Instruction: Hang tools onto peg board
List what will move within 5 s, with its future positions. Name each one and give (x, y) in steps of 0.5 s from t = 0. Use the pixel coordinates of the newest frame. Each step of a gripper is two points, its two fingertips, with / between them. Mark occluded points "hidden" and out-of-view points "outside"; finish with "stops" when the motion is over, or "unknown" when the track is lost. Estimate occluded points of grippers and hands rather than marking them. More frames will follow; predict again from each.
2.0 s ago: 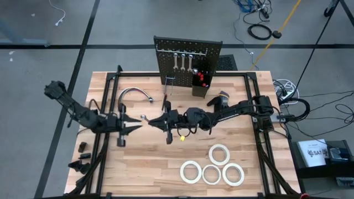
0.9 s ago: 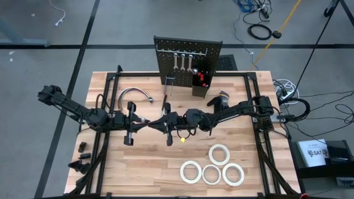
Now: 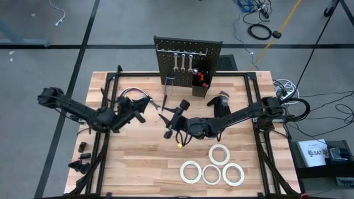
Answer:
silver wrench: (154, 103) (158, 105) (163, 106) (165, 110) (160, 116) (153, 127) (154, 130) (155, 133) (154, 135) (152, 130) (154, 110)
robot's left gripper: (150, 97)/(150, 97) (161, 102)/(161, 102) (167, 104)/(167, 104) (168, 108)/(169, 108) (155, 118)/(156, 121) (138, 129)/(136, 132) (150, 127)/(149, 131) (158, 133)/(157, 136) (160, 135)/(158, 138) (157, 136)/(157, 136) (155, 111)/(155, 111)
robot's right gripper: (159, 113)/(162, 107) (161, 112)/(164, 107) (167, 108)/(170, 104) (168, 109)/(169, 108) (166, 114)/(167, 112) (153, 135)/(152, 134) (153, 134)/(152, 133) (154, 136)/(153, 135) (154, 139)/(153, 138) (156, 140)/(153, 136) (159, 115)/(158, 109)

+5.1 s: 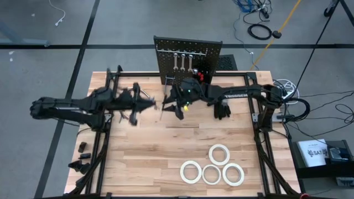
silver wrench: (155, 104) (164, 76) (166, 66) (167, 66) (167, 66) (167, 64) stops
robot's left gripper: (156, 104)/(156, 104) (166, 77)/(166, 77) (167, 67)/(167, 67) (167, 66)/(167, 66) (168, 66)/(168, 66) (168, 64)/(168, 64) (169, 65)/(169, 65) (168, 63)/(168, 63) (167, 62)/(167, 64) (164, 66)/(165, 70) (156, 79)/(157, 84)
robot's right gripper: (162, 111)/(162, 105) (178, 111)/(178, 104) (196, 109)/(199, 102) (199, 105)/(203, 98) (199, 105)/(204, 98) (199, 105)/(204, 98) (199, 105)/(204, 98) (199, 105)/(203, 98) (199, 105)/(203, 98) (200, 106)/(204, 100) (201, 120)/(203, 113)

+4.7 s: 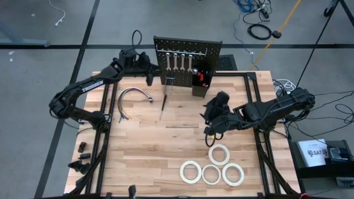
black and red screwdriver: (163, 106) (163, 106) (163, 106) (163, 106) (163, 106) (163, 106) (163, 106) (163, 106) (164, 106) (166, 108) (172, 114)
robot's left gripper: (161, 68)/(163, 72) (155, 99)/(155, 104) (157, 128)/(156, 134) (161, 145)/(160, 151) (165, 147)/(163, 152) (165, 146)/(163, 152) (161, 121)/(164, 124) (163, 106)/(167, 108) (163, 105)/(166, 107) (163, 110)/(166, 111) (168, 120)/(169, 120)
robot's right gripper: (200, 112)/(203, 105) (207, 130)/(209, 123) (216, 145)/(218, 139) (192, 160)/(194, 153) (190, 163)/(191, 157) (192, 167)/(193, 160) (190, 165)/(191, 158) (189, 143)/(190, 136) (195, 137)/(197, 130) stops

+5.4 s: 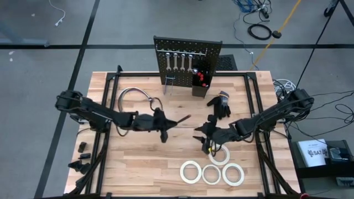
black and red screwdriver: (180, 121) (182, 128) (181, 132) (185, 124) (195, 106) (205, 89) (206, 83) (201, 84) stops
robot's left gripper: (177, 124)/(177, 124) (178, 133)/(178, 133) (178, 134)/(178, 134) (179, 131)/(178, 132) (176, 120)/(176, 123) (166, 106)/(167, 110) (166, 106)/(167, 109) (166, 107)/(167, 111) (167, 113)/(167, 117) (168, 143)/(167, 146) (169, 159)/(167, 163)
robot's right gripper: (193, 136)/(195, 129) (188, 135)/(189, 128) (188, 132)/(189, 124) (186, 129)/(186, 125) (188, 121)/(189, 119) (207, 81)/(209, 80) (201, 76)/(202, 75) (200, 79)/(202, 77) (199, 82)/(204, 74) (193, 148)/(192, 140) (188, 166)/(190, 158)

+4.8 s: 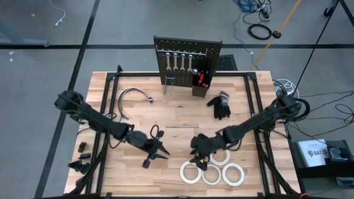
white tape roll: (233, 174) (233, 174) (233, 174) (233, 174) (233, 174) (236, 175) (215, 164) (200, 149) (194, 140) (190, 136) (183, 132)
robot's left gripper: (170, 155)/(168, 159) (169, 162)/(168, 165) (170, 162)/(168, 165) (171, 161)/(169, 165) (171, 161)/(169, 165) (173, 156)/(172, 160) (178, 143)/(178, 145) (184, 145)/(185, 149) (188, 138)/(190, 141) (187, 134)/(189, 136) (178, 131)/(179, 133)
robot's right gripper: (190, 162)/(191, 154) (207, 160)/(210, 153) (230, 163)/(234, 156) (235, 170)/(240, 163) (236, 171)/(241, 165) (241, 170)/(242, 168) (221, 155)/(223, 153) (201, 140)/(202, 138) (198, 133)/(199, 130) (194, 129)/(196, 127) (195, 130)/(198, 119)

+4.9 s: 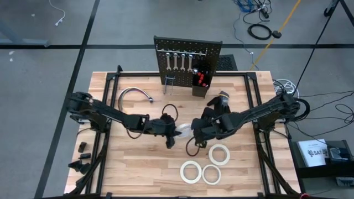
white tape roll: (184, 131) (176, 134) (174, 134) (169, 134) (168, 132) (166, 127) (158, 112) (162, 103) (165, 95) (168, 88) (168, 89)
robot's left gripper: (181, 131)/(181, 133) (172, 134)/(171, 137) (170, 134)/(170, 136) (171, 131)/(169, 139) (169, 132)/(168, 136) (166, 128)/(165, 130) (158, 111)/(158, 113) (163, 96)/(163, 98) (165, 90)/(165, 92) (165, 82)/(166, 88) (161, 77)/(163, 83)
robot's right gripper: (195, 131)/(198, 122) (181, 141)/(180, 130) (181, 137)/(181, 133) (176, 136)/(176, 133) (175, 135)/(175, 132) (177, 133)/(177, 125) (185, 122)/(186, 111) (185, 120)/(186, 109) (185, 117)/(186, 106) (185, 120)/(186, 109) (188, 123)/(190, 113)

